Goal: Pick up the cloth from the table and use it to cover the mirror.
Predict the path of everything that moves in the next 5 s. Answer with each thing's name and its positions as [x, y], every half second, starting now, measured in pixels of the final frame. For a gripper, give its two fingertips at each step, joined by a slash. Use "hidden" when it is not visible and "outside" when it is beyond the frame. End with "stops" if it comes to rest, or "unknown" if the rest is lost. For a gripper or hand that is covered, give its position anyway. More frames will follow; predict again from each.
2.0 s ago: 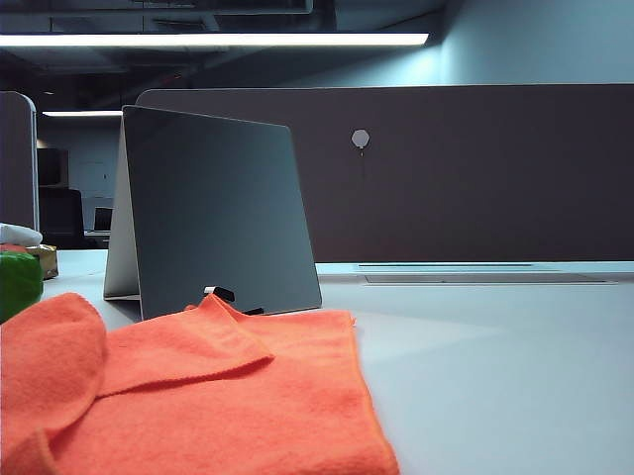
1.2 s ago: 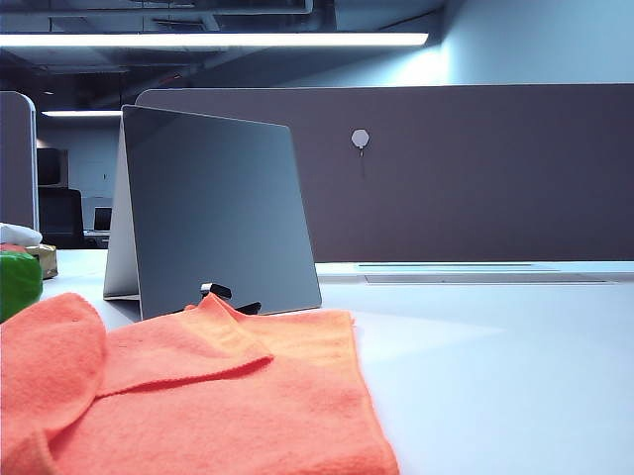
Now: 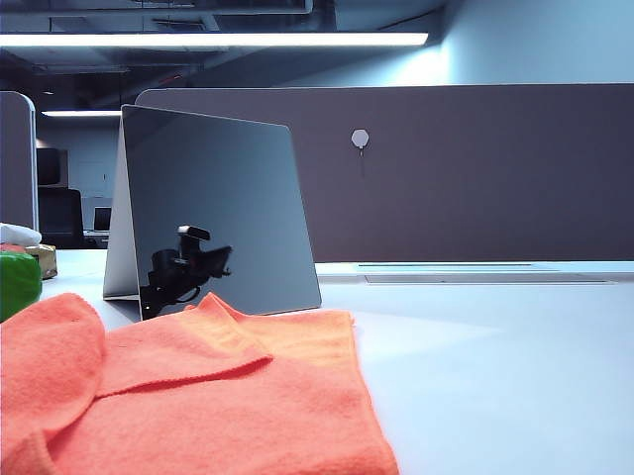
orange cloth: [173, 388] [173, 388] [173, 388] [173, 388] [173, 388] [173, 388] [167, 389] [161, 390] [152, 365] [156, 320] [141, 196]
robot's left gripper: outside [23, 126]/[25, 125] [46, 168]/[48, 167] [61, 215]/[63, 214] [64, 211]/[66, 211] [64, 211]/[66, 211] [64, 212]/[66, 211] [59, 218]/[61, 218] [58, 219]/[60, 218] [58, 219]/[60, 218] [64, 217]/[73, 212]
robot's right gripper: outside outside [580, 78]/[583, 79] [326, 188]/[345, 199] [250, 219]/[277, 234] [228, 276]/[257, 288] [226, 343]/[266, 352] [194, 350]/[232, 359] [193, 349]/[197, 350] [164, 230]/[167, 232] [144, 47]/[147, 50]

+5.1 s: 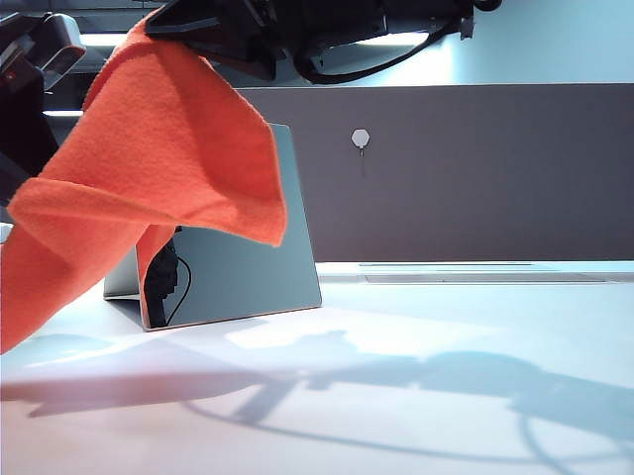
orange cloth: [139, 180] [164, 162] [234, 137] [210, 75] [201, 47] [199, 29] [205, 12] [234, 27] [325, 95] [336, 75] [321, 39]
robot's left gripper: [64, 217]/[81, 207] [79, 233]/[95, 218] [107, 203]/[118, 182] [110, 199]/[121, 180] [115, 190]/[121, 162] [111, 189]/[115, 157] [113, 212]/[118, 181] [131, 181]/[131, 178] [147, 155]/[147, 153] [144, 102]/[145, 100] outside
robot's right gripper: [147, 33]/[149, 36] [205, 4]/[207, 7] outside/[243, 1] outside outside outside outside outside outside [380, 0]/[383, 2] outside

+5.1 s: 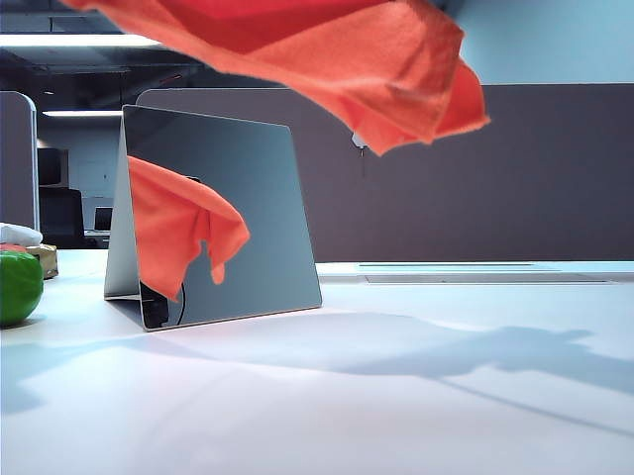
orange cloth: [319, 35] [314, 0] [283, 29] [211, 129] [222, 166] [247, 176] [234, 190] [219, 203] [209, 198] [194, 197] [197, 202]
robot's left gripper: outside outside outside outside [87, 28]/[89, 27] [123, 34]/[125, 33] [124, 42]/[126, 41] [113, 67]/[116, 67] [101, 62]/[104, 61] [91, 54]/[94, 54] [75, 72]/[78, 71]
robot's right gripper: outside outside outside outside [334, 19]/[336, 19] [346, 36]/[348, 36] [346, 62]/[347, 63] [327, 86]/[328, 86] [306, 85]/[307, 85] [302, 83]/[303, 84] [288, 94]/[289, 94]

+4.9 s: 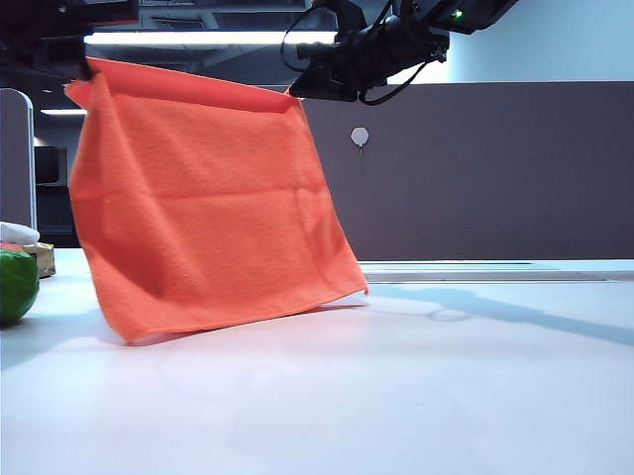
orange cloth: [200, 201] [191, 207] [203, 217] stops
robot's left gripper: [86, 75]/[89, 75] [77, 87]/[80, 87] [89, 107]/[91, 106] [91, 118]/[94, 118] [89, 122]/[92, 121] [88, 130]/[100, 129] [72, 128]/[104, 126] [60, 119]/[104, 115] stops
robot's right gripper: [291, 94]/[292, 94] [287, 104]/[288, 104] [289, 116]/[290, 116] [295, 127]/[298, 127] [298, 131]/[304, 132] [294, 111]/[306, 113] [293, 98]/[305, 100] [286, 95]/[297, 97] [276, 103]/[290, 107] [290, 119]/[307, 125] [291, 122]/[305, 126]

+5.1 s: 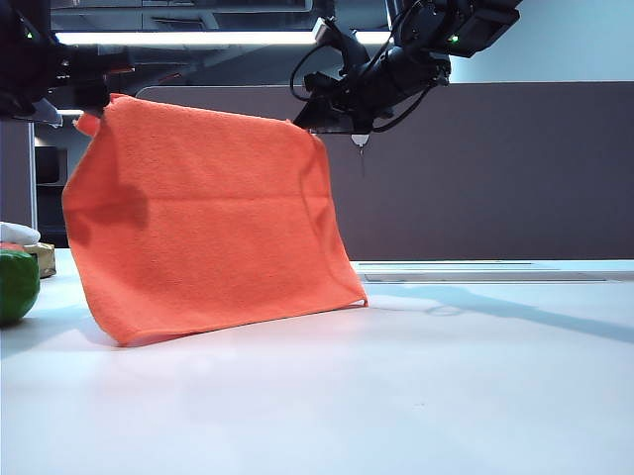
robot's left gripper: [63, 119]/[106, 115] [67, 93]/[109, 87] [74, 112]/[115, 103] [71, 131]/[113, 124] [50, 84]/[93, 78] [55, 104]/[99, 99] stops
robot's right gripper: [291, 124]/[305, 128] [291, 133]/[305, 137] [291, 137]/[305, 142] [297, 141]/[298, 141] [299, 145]/[301, 146] [295, 137]/[302, 139] [295, 135]/[295, 135] [305, 140]/[306, 140] [308, 121]/[321, 128] [287, 103]/[303, 119] [287, 107]/[301, 121]

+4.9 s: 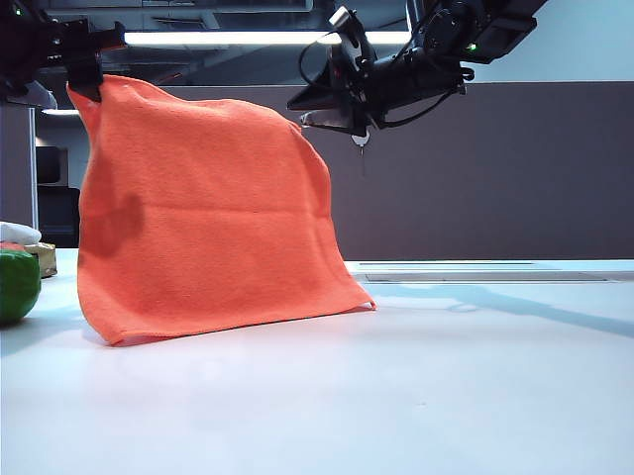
robot's left gripper: [57, 104]/[100, 98] [58, 104]/[100, 97] [58, 103]/[101, 97] [58, 103]/[101, 97] [58, 103]/[101, 97] [64, 105]/[105, 98] [57, 105]/[98, 99] [6, 105]/[51, 101] outside/[38, 100] [2, 21]/[43, 16] outside
robot's right gripper: [285, 103]/[298, 118] [287, 120]/[302, 134] [287, 135]/[300, 148] [281, 101]/[292, 116] [281, 112]/[294, 129] [274, 117]/[283, 129] [280, 123]/[281, 124] [280, 123]/[281, 124] [273, 111]/[291, 130] [276, 27]/[292, 46] [351, 32]/[353, 35]

